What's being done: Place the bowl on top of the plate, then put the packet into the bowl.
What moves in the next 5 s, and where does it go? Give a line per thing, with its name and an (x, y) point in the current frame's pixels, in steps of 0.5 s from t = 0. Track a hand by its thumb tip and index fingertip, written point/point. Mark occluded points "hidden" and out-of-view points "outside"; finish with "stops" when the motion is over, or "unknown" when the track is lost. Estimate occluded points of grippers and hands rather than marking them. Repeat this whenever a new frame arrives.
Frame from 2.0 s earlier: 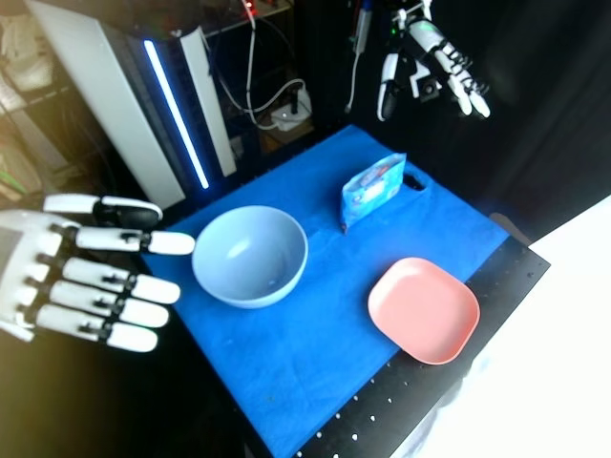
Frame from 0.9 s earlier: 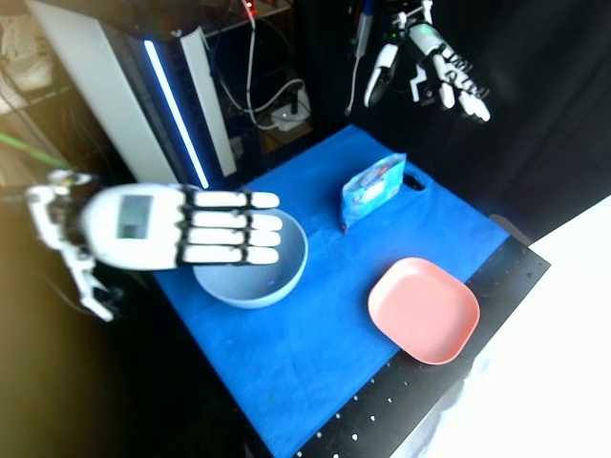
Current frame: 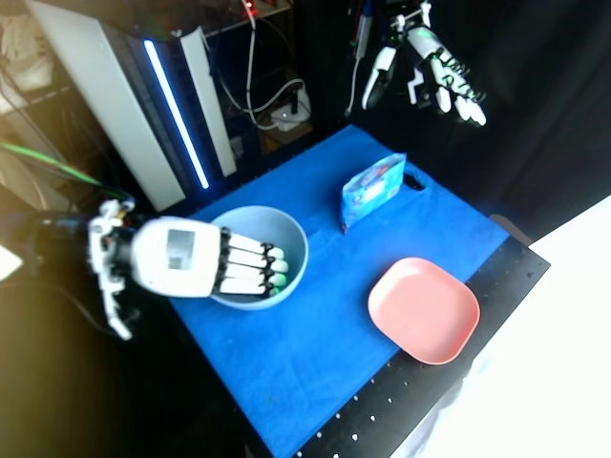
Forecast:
light blue bowl: (252, 258) (262, 258) (248, 275) (253, 269) (260, 268) (285, 268) (344, 269) (404, 276) (416, 288) (422, 298) (429, 300)
left robot hand: (224, 244)/(284, 254) (235, 223)/(270, 240) (239, 222)/(263, 243) (243, 213)/(265, 232) (252, 207)/(272, 228) (279, 202)/(296, 227) (337, 201)/(350, 226) (394, 210)/(405, 232) (414, 223)/(424, 238) (419, 233)/(432, 246) (424, 238)/(444, 248)
right robot hand: (365, 108)/(446, 112) (363, 110)/(442, 114) (364, 111)/(442, 114) (365, 111)/(444, 115) (366, 112)/(444, 116) (365, 112)/(443, 118) (365, 114)/(442, 119) (366, 116)/(440, 121) (364, 117)/(430, 131) (362, 117)/(429, 133) (361, 121)/(428, 138)

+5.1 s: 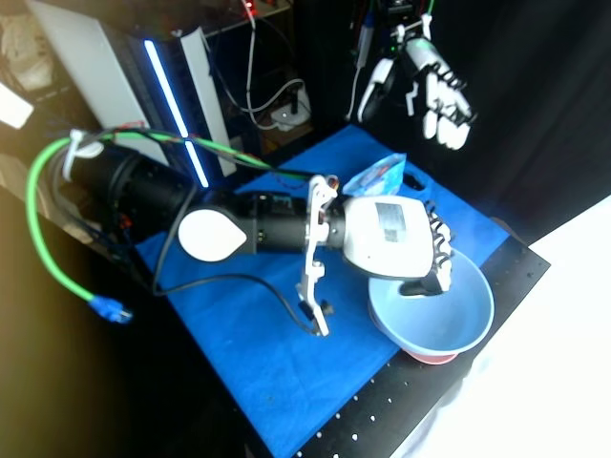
blue packet: (372, 190) (372, 190) (375, 186) (382, 178) (388, 169) (401, 175) (421, 202) (443, 226) (428, 281) stops
left robot hand: (425, 239)/(447, 249) (422, 231)/(468, 253) (400, 220)/(463, 248) (348, 202)/(416, 230) (297, 184)/(370, 211) (261, 180)/(333, 209) (249, 198)/(311, 232) (248, 201)/(305, 238) (246, 200)/(304, 239) (246, 202)/(303, 242) (193, 196)/(225, 241)
right robot hand: (361, 121)/(428, 138) (353, 136)/(412, 160) (354, 144)/(402, 171) (368, 141)/(401, 166) (382, 138)/(401, 160) (398, 147)/(411, 167) (418, 175)/(437, 192) (436, 198)/(455, 220) (408, 209)/(491, 254) (393, 180)/(503, 219) (368, 130)/(471, 141)

